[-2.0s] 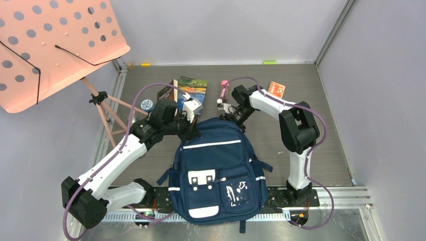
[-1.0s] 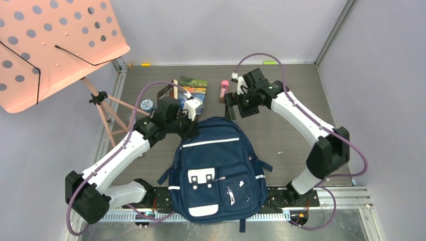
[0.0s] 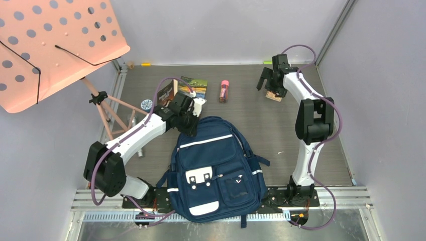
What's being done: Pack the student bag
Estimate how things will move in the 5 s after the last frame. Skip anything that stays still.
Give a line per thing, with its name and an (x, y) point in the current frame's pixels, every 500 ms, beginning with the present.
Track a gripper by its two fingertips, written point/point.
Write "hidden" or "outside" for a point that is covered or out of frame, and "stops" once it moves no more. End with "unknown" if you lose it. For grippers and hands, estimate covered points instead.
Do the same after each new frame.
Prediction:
small pink bottle: (224, 92) (225, 95) (226, 98) (227, 101) (208, 112) hidden hidden hidden hidden hidden hidden
robot's left gripper: (194, 133)/(195, 133) (194, 134)/(194, 134) (194, 134)/(195, 134) (196, 132)/(196, 132) (196, 132)/(196, 132) (198, 135)/(198, 135) (197, 133)/(197, 134) (197, 133)/(197, 134) (195, 132)/(195, 133) (177, 110)/(193, 116) (142, 99)/(161, 100)
robot's right gripper: (258, 91)/(274, 96) (221, 90)/(236, 94) (223, 96)/(231, 97) (224, 105)/(233, 104) (212, 119)/(217, 117) (220, 141)/(224, 139) (220, 143)/(229, 138) (220, 123)/(233, 119) (225, 116)/(239, 114) (228, 135)/(241, 132) (229, 139)/(241, 135)

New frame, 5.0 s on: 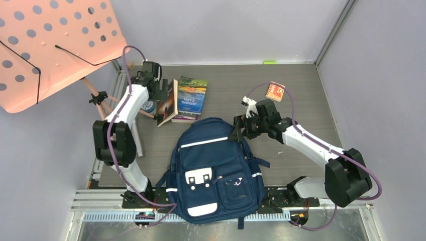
round blue and white tub: (147, 105) (147, 105) (147, 105) (148, 105) (162, 106) (179, 107) (193, 110) hidden hidden hidden hidden
robot's left gripper: (142, 99)/(161, 100) (140, 102)/(158, 103) (142, 108)/(160, 108) (144, 108)/(157, 108) (146, 99)/(159, 99) (162, 100)/(176, 102) (187, 109)/(199, 111) (204, 129)/(212, 131) (209, 134)/(216, 139) (203, 126)/(215, 134) (187, 104)/(204, 111)
robot's right gripper: (229, 139)/(241, 135) (229, 140)/(241, 136) (228, 140)/(241, 136) (228, 139)/(241, 136) (225, 133)/(237, 130) (218, 131)/(221, 130) (220, 130)/(221, 130) (221, 131)/(222, 131) (221, 131)/(222, 131) (222, 131)/(222, 131) (228, 131)/(228, 131)

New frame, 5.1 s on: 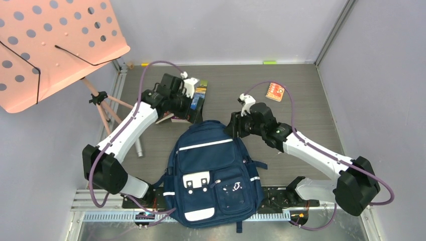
robot's left gripper: (186, 114)/(202, 121) (181, 135)/(198, 138) (183, 139)/(196, 140) (185, 140)/(195, 141) (185, 140)/(194, 141) (184, 141)/(195, 142) (183, 141)/(195, 142) (184, 141)/(195, 142) (183, 140)/(193, 142) (183, 127)/(199, 132) (200, 129)/(212, 138)
robot's right gripper: (225, 131)/(232, 128) (234, 135)/(250, 135) (250, 157)/(262, 159) (247, 167)/(258, 168) (244, 167)/(252, 166) (244, 166)/(248, 165) (242, 166)/(252, 162) (243, 162)/(245, 160) (244, 153)/(245, 153) (241, 145)/(252, 142) (242, 145)/(253, 151)

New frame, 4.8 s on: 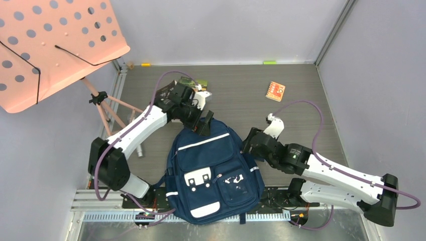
navy blue backpack: (213, 172) (213, 172) (213, 172) (213, 172) (213, 172) (213, 172) (214, 171) (218, 171) (222, 170) stops
robot's left gripper: (197, 125)/(210, 134) (202, 130)/(211, 136) (203, 131)/(208, 135) (202, 131)/(207, 135) (201, 132)/(206, 135) (199, 132)/(204, 135) (197, 133)/(202, 136) stops
robot's right gripper: (243, 143)/(257, 147) (242, 149)/(247, 158) (243, 147)/(246, 154) (245, 147)/(246, 154) (241, 149)/(243, 156) (239, 149)/(239, 150) (242, 143)/(242, 144) (239, 136)/(240, 136) (236, 130)/(242, 133) (239, 130)/(247, 134) (235, 134)/(242, 140)

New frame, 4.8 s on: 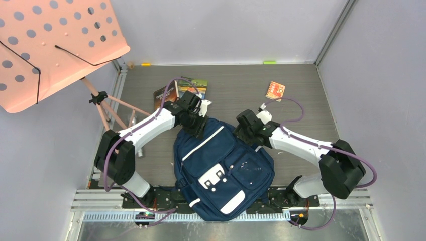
robot's left gripper: (198, 136)/(202, 138) (198, 136)/(202, 138) (198, 136)/(202, 138) (196, 135)/(203, 139) (214, 119)/(226, 131) (240, 125)/(248, 137) (242, 128)/(248, 139) (244, 140)/(244, 140) (242, 138)/(242, 138) (234, 128)/(244, 138) (206, 118)/(220, 128)
robot's right gripper: (235, 133)/(242, 139) (238, 135)/(240, 137) (242, 130)/(244, 132) (247, 131)/(250, 132) (251, 125)/(263, 133) (273, 120)/(284, 131) (276, 127)/(287, 137) (276, 129)/(287, 139) (267, 130)/(278, 138) (253, 133)/(259, 141) (244, 135)/(249, 143)

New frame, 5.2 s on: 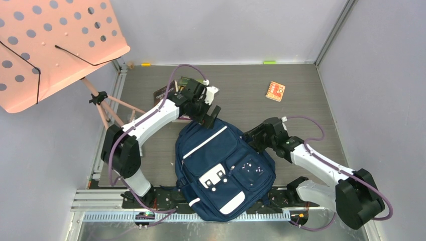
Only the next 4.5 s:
navy blue backpack: (223, 170) (223, 170) (223, 170) (223, 170) (222, 170) (222, 170) (224, 170) (227, 168) (233, 146) (232, 140)
robot's left gripper: (199, 117)/(213, 127) (202, 125)/(208, 129) (203, 127)/(206, 129) (203, 129)/(205, 130) (187, 133)/(204, 140) (185, 141)/(202, 145) (187, 146)/(202, 149) (192, 151)/(207, 154) (199, 156)/(216, 160) (183, 133)/(202, 136)
robot's right gripper: (244, 135)/(249, 143) (240, 135)/(242, 139) (243, 133)/(243, 133) (246, 120)/(246, 120) (248, 126)/(261, 133) (259, 161)/(274, 171) (260, 171)/(269, 178) (268, 162)/(269, 162) (263, 114)/(263, 114) (249, 97)/(266, 99)

